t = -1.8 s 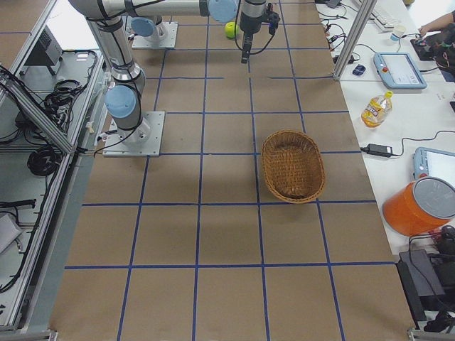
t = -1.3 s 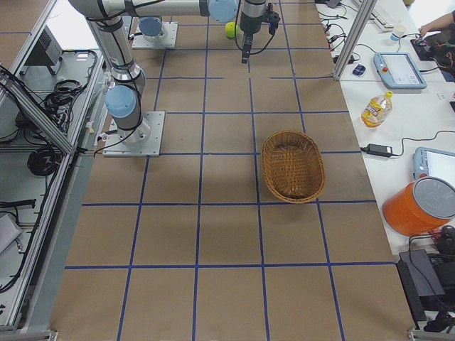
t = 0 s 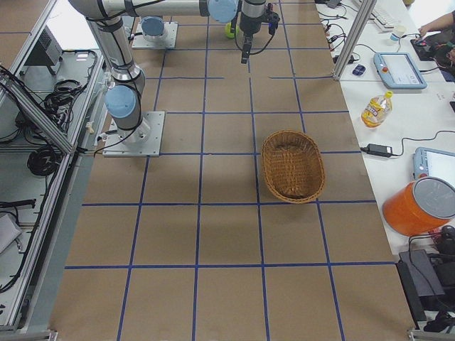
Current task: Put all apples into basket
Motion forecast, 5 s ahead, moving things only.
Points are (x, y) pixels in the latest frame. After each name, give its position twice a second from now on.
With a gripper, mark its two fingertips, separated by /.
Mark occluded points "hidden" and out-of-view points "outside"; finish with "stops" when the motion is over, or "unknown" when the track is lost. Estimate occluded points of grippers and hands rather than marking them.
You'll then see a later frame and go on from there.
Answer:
green apple: (231, 30) (231, 29) (232, 31) (239, 40) (245, 49) (250, 57) (250, 63) (250, 69) stops
robot's left gripper: (232, 24)/(231, 33) (231, 24)/(230, 32) (231, 22)/(230, 30) (237, 24)/(239, 31) (246, 34)/(250, 42) (246, 54)/(249, 63) (246, 67)/(249, 77) (251, 57)/(255, 66) (254, 18)/(256, 27) outside/(243, 4) outside/(234, 7)
robot's right gripper: (245, 48)/(244, 63) (245, 48)/(244, 63) (245, 49)/(243, 63) (244, 49)/(243, 64) (244, 50)/(242, 64) (244, 50)/(242, 64) (243, 50)/(242, 64) (241, 53)/(239, 67) (251, 58)/(250, 72) (255, 57)/(254, 70) (254, 54)/(253, 66)

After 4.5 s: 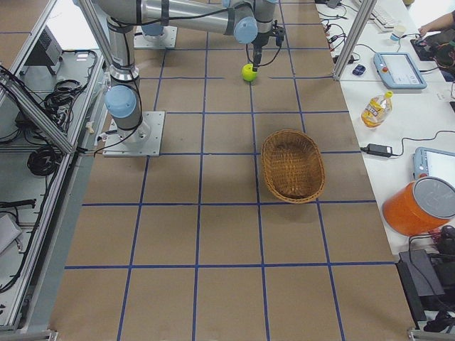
green apple: (250, 72) (250, 72) (250, 72) (250, 72) (250, 72) (253, 72) (267, 72) (280, 103) (292, 141) (300, 169) (297, 175)
red-yellow apple: hidden hidden hidden (233, 9) (236, 8) (240, 9) (243, 12) (245, 31) (247, 54) (248, 70) (248, 71)
robot's left gripper: outside/(243, 4) outside/(234, 7) (232, 3)/(229, 11) (227, 9)/(224, 16) (231, 7)/(230, 12) (236, 11)/(235, 17) (237, 25)/(238, 32) (239, 45)/(240, 52) (244, 59)/(244, 67) (243, 70)/(242, 78) (243, 64)/(242, 74)
robot's right gripper: (255, 57)/(254, 70) (254, 54)/(253, 66) (251, 58)/(250, 69) (251, 62)/(250, 73) (251, 65)/(249, 77) (251, 67)/(250, 77) (266, 64)/(264, 75) (289, 88)/(288, 101) (301, 139)/(303, 154) (300, 164)/(303, 180) (296, 171)/(298, 188)

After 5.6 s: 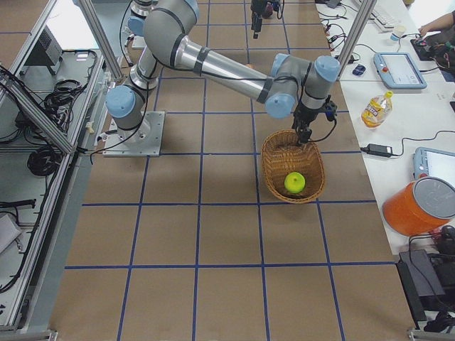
red-yellow apple: (248, 73) (248, 73) (248, 73) (248, 73) (248, 73) (248, 73) (259, 87) (274, 107) (290, 127) (297, 144) (298, 158)
dark red apple: (267, 10) hidden hidden hidden (267, 10) (267, 10) (264, 19) (260, 32) (257, 45) (252, 56) (247, 67)
robot's left gripper: (253, 31)/(255, 39) (264, 4)/(265, 11) outside/(268, 3) outside/(267, 8) (268, 4)/(267, 12) (268, 6)/(266, 15) (268, 6)/(266, 13) (266, 9)/(265, 16) (260, 33)/(262, 41) (248, 61)/(251, 69) (245, 64)/(248, 74)
robot's right gripper: (294, 130)/(298, 146) (280, 77)/(280, 90) (262, 60)/(257, 71) (256, 63)/(250, 72) (251, 66)/(245, 76) (248, 69)/(243, 78) (259, 65)/(254, 74) (286, 73)/(280, 83) (295, 112)/(292, 125) (296, 145)/(295, 159) (296, 156)/(295, 170)

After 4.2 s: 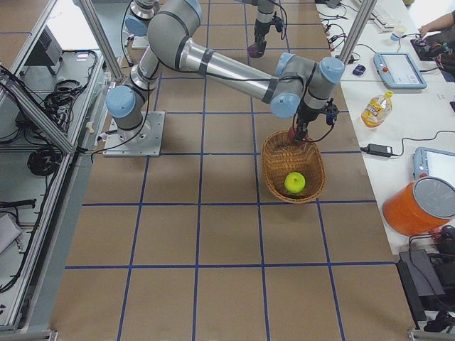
red-yellow apple: (297, 136) (298, 150) (298, 163) stops
dark red apple: (255, 50) (250, 61) (245, 71) (245, 71) (245, 71) (245, 71) (245, 71) (245, 71) (245, 71) (245, 70) (249, 68)
robot's left gripper: (255, 47)/(258, 55) (245, 65)/(248, 74) (247, 60)/(250, 69) (243, 32)/(247, 40) outside/(234, 5) outside stops
robot's right gripper: (296, 129)/(295, 142) (296, 152)/(295, 166) (295, 154)/(294, 170) (294, 133)/(293, 148) (282, 85)/(282, 97) (263, 53)/(264, 65) (252, 53)/(253, 64) (247, 56)/(249, 67) (243, 61)/(245, 72) (246, 65)/(248, 76) (249, 65)/(251, 75)

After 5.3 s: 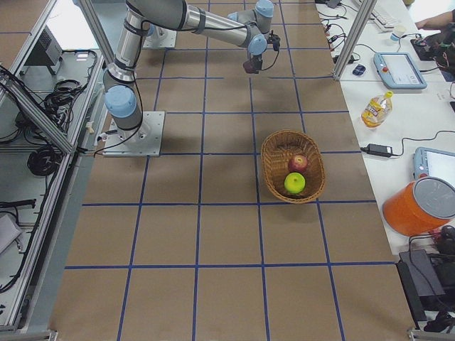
dark red apple: (251, 66) (265, 90) (278, 114) (289, 131) (296, 140) (299, 145) stops
robot's right gripper: (257, 64)/(258, 74) (278, 78)/(281, 90) (288, 106)/(291, 119) (289, 132)/(292, 146) (290, 134)/(293, 150) (288, 112)/(290, 128) (274, 71)/(274, 86) (255, 50)/(254, 63) (237, 47)/(236, 61) stops

